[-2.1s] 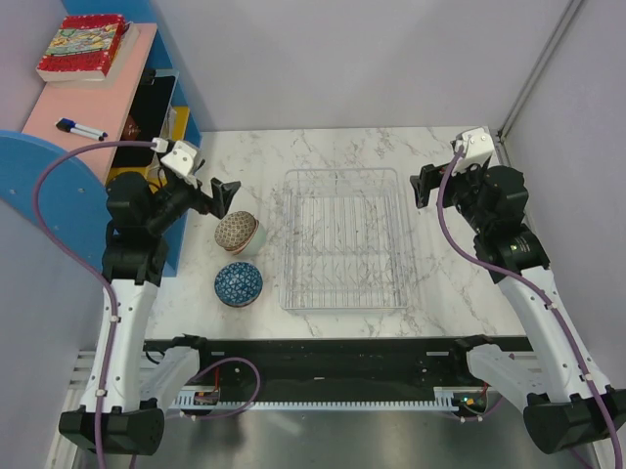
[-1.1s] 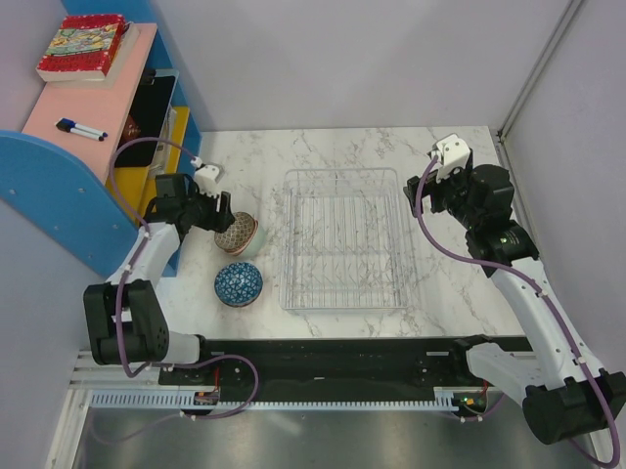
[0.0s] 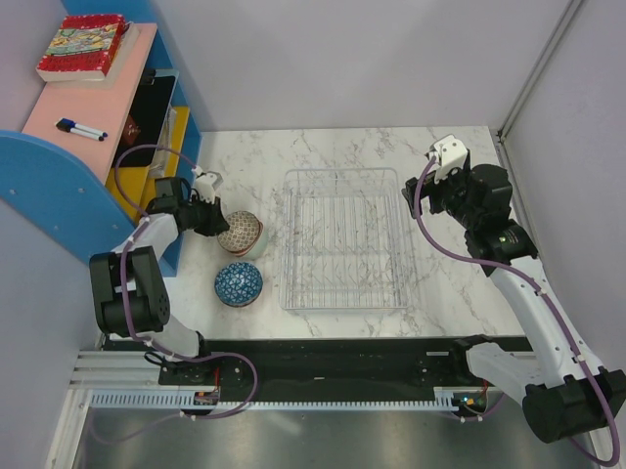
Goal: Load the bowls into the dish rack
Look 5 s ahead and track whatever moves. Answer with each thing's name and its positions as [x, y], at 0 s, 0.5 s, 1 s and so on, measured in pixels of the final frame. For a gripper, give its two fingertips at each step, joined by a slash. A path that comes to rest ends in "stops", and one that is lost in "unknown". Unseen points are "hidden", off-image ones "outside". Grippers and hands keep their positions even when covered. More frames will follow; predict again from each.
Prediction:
brown patterned bowl: [240, 232] [244, 218] [272, 214] [292, 219] [302, 223] [303, 224] [306, 229] hidden hidden hidden hidden
robot's left gripper: [227, 226]/[229, 226] [226, 197]/[227, 197] [263, 198]/[263, 199] [294, 199]/[294, 199] [298, 200]/[299, 200] [299, 203]/[299, 204] [296, 198]/[300, 208] [259, 182]/[271, 203] [245, 207]/[260, 224] [242, 210]/[257, 227] [242, 211]/[256, 228]
robot's right gripper: [403, 190]/[436, 171] [401, 191]/[433, 172] [357, 199]/[373, 187] [324, 214]/[329, 206] [318, 223]/[322, 217] [315, 229]/[316, 225] [314, 231]/[316, 229] [326, 226]/[336, 224] [352, 204]/[374, 195] [359, 213]/[379, 197] [363, 211]/[377, 192]

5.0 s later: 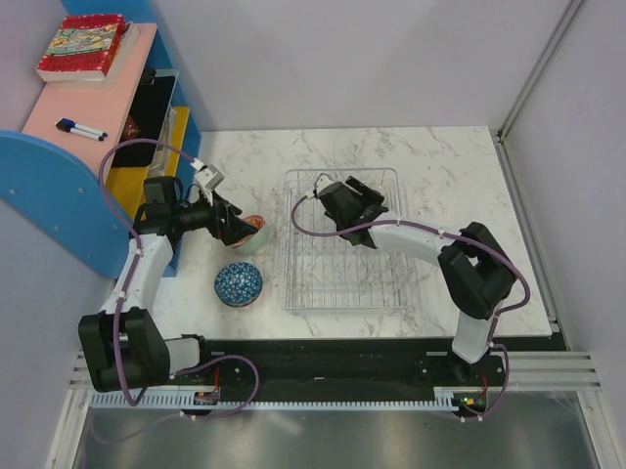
robot's left gripper: [241, 211]/[256, 228] [242, 212]/[256, 229] [243, 213]/[256, 229] [242, 213]/[256, 229] [242, 213]/[256, 229] [242, 213]/[256, 229] [242, 213]/[256, 230] [228, 215]/[247, 225] [224, 230]/[242, 234] [227, 236]/[239, 238] [232, 238]/[234, 239]
robot's right gripper: [363, 212]/[377, 192] [369, 218]/[379, 198] [367, 216]/[377, 197] [359, 222]/[371, 197] [356, 225]/[369, 199] [368, 219]/[383, 195] [366, 226]/[382, 200] [349, 205]/[372, 178] [349, 210]/[372, 183] stops

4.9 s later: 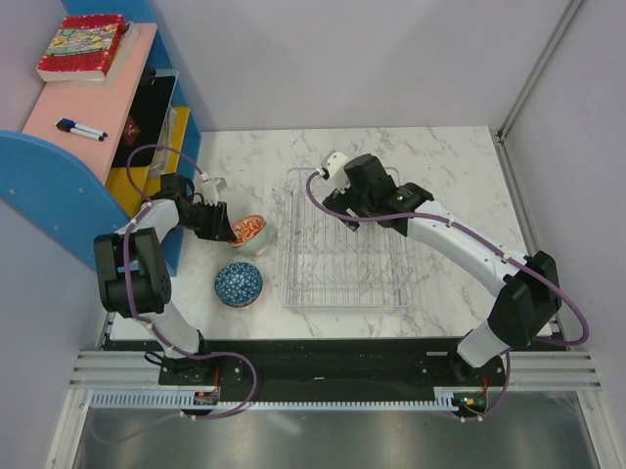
orange floral bowl: [246, 231] [248, 239] [255, 238] [251, 224] [260, 206] [297, 212] [303, 214] [305, 214] [305, 215] [306, 221] [318, 214]
robot's left gripper: [229, 238]/[236, 239] [235, 236]/[235, 236] [241, 230]/[241, 230] [235, 216]/[235, 216] [240, 190]/[240, 190] [287, 193]/[287, 193] [294, 195]/[294, 195] [296, 196]/[296, 196] [296, 196]/[296, 196] [292, 188]/[300, 202] [237, 189]/[253, 200]
robot's right gripper: [349, 213]/[372, 187] [349, 213]/[372, 187] [349, 213]/[372, 187] [344, 212]/[368, 187] [318, 203]/[342, 186] [307, 208]/[321, 205] [313, 206]/[321, 207] [313, 210]/[320, 212] [314, 212]/[318, 215] [314, 215]/[319, 218] [320, 207]/[334, 205]

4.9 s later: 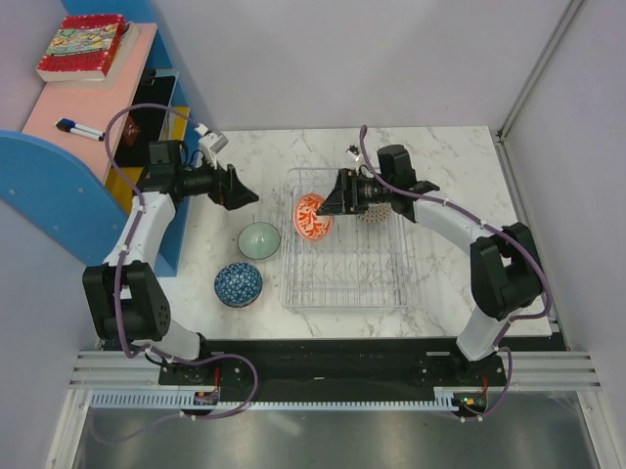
orange floral bowl: [313, 217] [347, 199] hidden hidden [322, 198] [324, 204] [324, 208] hidden [322, 212] [321, 212] [314, 207]
robot's left gripper: [244, 184]/[260, 197] [230, 207]/[245, 214] [230, 210]/[245, 217] stops
robot's right gripper: [318, 212]/[330, 211] [331, 195]/[350, 181] [331, 202]/[345, 181] [318, 209]/[323, 187] [317, 210]/[318, 187] [318, 215]/[319, 191] [317, 230]/[319, 201] [307, 221]/[317, 192] [334, 196]/[354, 171] [336, 209]/[353, 183] [325, 211]/[339, 184]

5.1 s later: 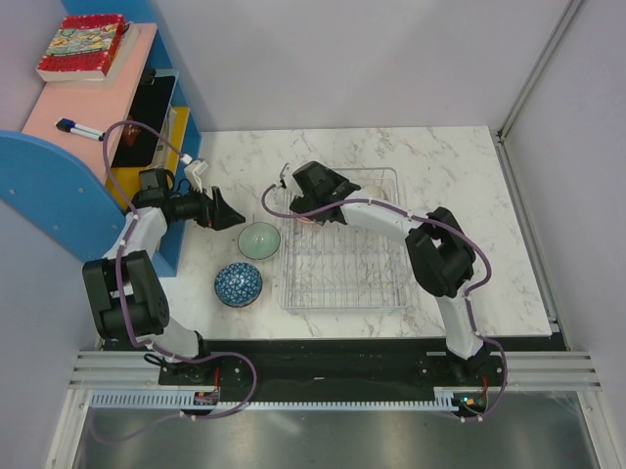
pale green bowl: [259, 240] [258, 240] [256, 240] [254, 240] [255, 195] [280, 204] [281, 206] [283, 211] [284, 213] stops
robot's left gripper: [229, 213]/[244, 218] [232, 226]/[250, 230] [241, 238]/[251, 242] [248, 239]/[248, 239] [253, 186]/[253, 186] [280, 193]/[280, 193] [281, 194]/[281, 194] [283, 198]/[283, 198] stops
robot's right gripper: [322, 209]/[337, 183] [326, 189]/[347, 161] [330, 193]/[353, 165] [326, 196]/[349, 169] [303, 198]/[324, 184] [295, 211]/[303, 208] [294, 212]/[305, 208] [293, 212]/[303, 209] [294, 211]/[301, 209] stops

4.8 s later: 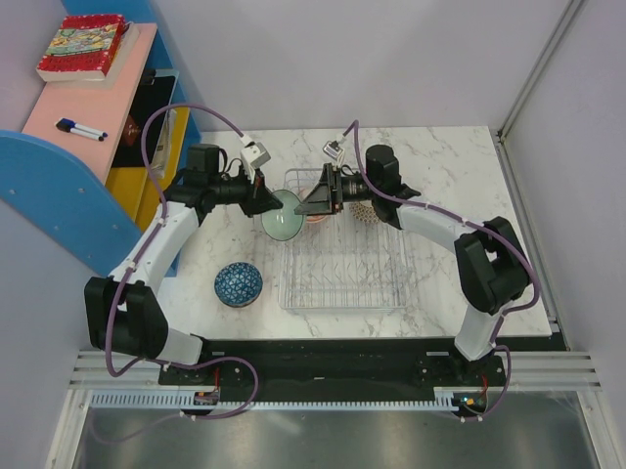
pale green bowl: [283, 215] [283, 220] [295, 218] [329, 218] [361, 220] [355, 229] hidden hidden [340, 233] stops
robot's left gripper: [283, 204]/[283, 204] [282, 197]/[286, 204] [265, 188]/[280, 206] [233, 214]/[251, 225] [227, 224]/[245, 235] [228, 225]/[245, 236] [228, 225]/[245, 236] [228, 225]/[245, 236] [229, 225]/[245, 237] [228, 226]/[245, 238] [221, 239]/[239, 252]
robot's right gripper: [296, 212]/[300, 214] [296, 214]/[300, 217] [300, 217]/[310, 218] [330, 209]/[348, 200] [343, 225]/[362, 207] [343, 232]/[357, 211] [336, 234]/[345, 210] [339, 233]/[343, 209] [338, 242]/[341, 211] [335, 244]/[339, 212] [322, 220]/[334, 186]

